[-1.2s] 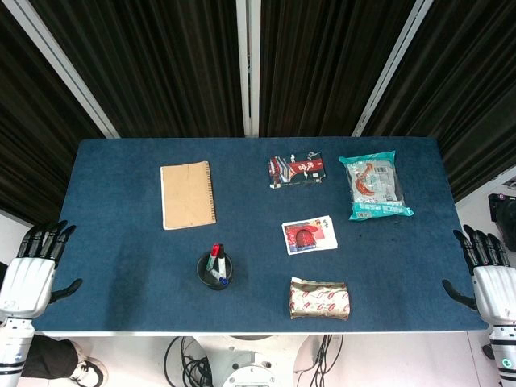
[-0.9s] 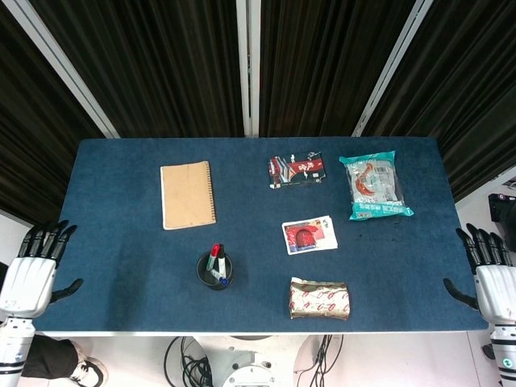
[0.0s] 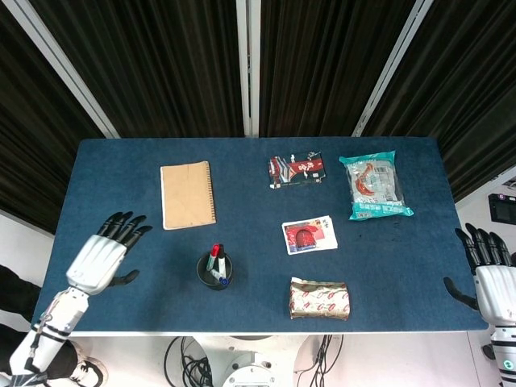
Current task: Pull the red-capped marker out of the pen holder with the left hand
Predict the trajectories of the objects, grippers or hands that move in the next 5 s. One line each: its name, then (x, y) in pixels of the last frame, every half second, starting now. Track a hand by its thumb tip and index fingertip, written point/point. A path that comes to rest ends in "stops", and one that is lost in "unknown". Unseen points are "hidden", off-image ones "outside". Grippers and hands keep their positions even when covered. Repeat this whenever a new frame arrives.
red-capped marker: (212, 258) (212, 258) (212, 258) (212, 258) (212, 258) (212, 258) (213, 259) (215, 258) (202, 241) (175, 232) (160, 240)
left robot hand: (138, 272)/(151, 227) (185, 270)/(205, 233) (203, 267)/(225, 238) (210, 260)/(224, 241) (212, 258)/(220, 244) (212, 257)/(219, 245) (212, 255)/(218, 245) (212, 255)/(218, 246) (194, 243)/(198, 233) (165, 235)/(168, 225) (150, 239)/(152, 229)

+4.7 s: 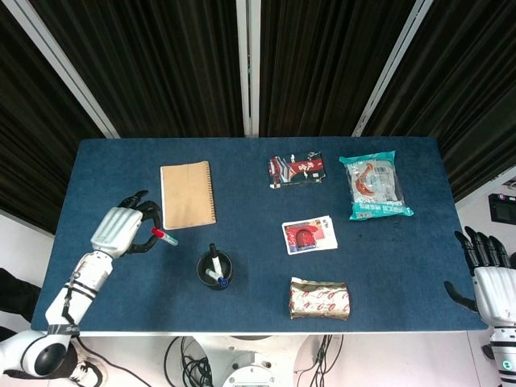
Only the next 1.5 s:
red-capped marker: (164, 236) (156, 243) (145, 231) (148, 231)
left robot hand: (155, 237)/(157, 227) (145, 241)/(147, 231) (127, 238)/(128, 195) (85, 254)/(81, 202)

